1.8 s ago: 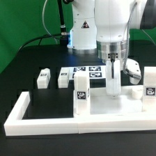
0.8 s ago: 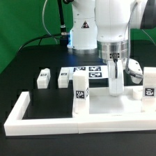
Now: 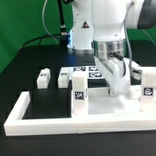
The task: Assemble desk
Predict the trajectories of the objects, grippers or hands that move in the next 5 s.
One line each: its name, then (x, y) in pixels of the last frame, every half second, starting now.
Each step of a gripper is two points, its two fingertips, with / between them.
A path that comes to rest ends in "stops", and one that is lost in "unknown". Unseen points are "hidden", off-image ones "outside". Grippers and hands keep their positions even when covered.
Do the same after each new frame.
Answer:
white desk top with two attached legs: (113, 100) (112, 98) (111, 95) (110, 93) (116, 92) (118, 91) (109, 90) (98, 88) (105, 92) (111, 94) (115, 96)
gripper: (114, 93)/(114, 94) (114, 93)/(114, 94) (96, 88)/(98, 89) (88, 89)/(90, 89) (85, 94)/(87, 94) (86, 95)/(88, 95) (85, 98)/(86, 97) (82, 99)/(83, 98) (102, 106)/(102, 105) (101, 107)/(101, 106) (112, 113)/(112, 112)

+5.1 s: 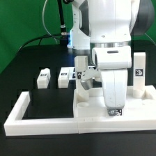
gripper: (112, 114)/(112, 113) (110, 116)/(109, 112) (110, 116)/(108, 105) (110, 116)/(108, 104) (101, 88)/(101, 77) (94, 85)/(101, 76) (51, 62)/(69, 53) (40, 59)/(64, 53) (31, 66)/(54, 63) (33, 67)/(54, 67) (35, 69)/(51, 70)

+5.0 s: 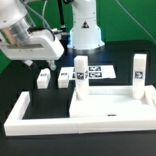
white desk leg: (64, 78) (64, 78) (64, 78) (64, 78) (64, 78) (64, 78) (65, 78) (65, 72) (67, 52) (77, 46) (102, 46)
gripper: (35, 69)/(51, 70) (40, 67)/(54, 67) (42, 69)/(57, 69) (49, 69)/(64, 71) (55, 75)/(69, 77) (55, 78)/(70, 80) (58, 79)/(67, 80) (60, 79)/(66, 80) (53, 51)/(60, 51) (59, 46)/(66, 46) (99, 38)/(107, 39)

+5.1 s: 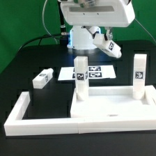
white desk leg: (107, 46) (116, 48) (127, 51) (145, 61) (148, 65) (147, 77) (147, 82) (150, 85) (151, 87) stops
gripper: (99, 39)/(108, 39) (101, 36)/(112, 35) (120, 36)/(131, 34) (138, 44)/(152, 42) (144, 50)/outside (140, 59)/(154, 58) (141, 64)/(154, 64) (145, 69)/outside (146, 69)/outside (146, 69)/outside (137, 70)/outside

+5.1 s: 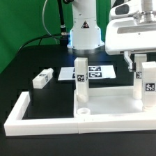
gripper: (137, 70)/outside (136, 65)/outside (128, 63)/outside (138, 69)/outside (141, 74)/outside (148, 73)/outside (144, 74)/(155, 77) (149, 72)/(152, 76) (146, 69)/outside (145, 68)/outside (140, 73)/outside

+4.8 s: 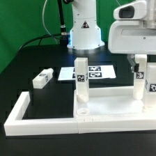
gripper: (138, 72)/outside (144, 73)/outside (147, 72)/outside (155, 72)/outside (143, 72)/outside (138, 74)/outside (144, 75)/outside (145, 75)/(153, 78) (149, 74)/(150, 78) (146, 74)/outside (140, 76)/outside

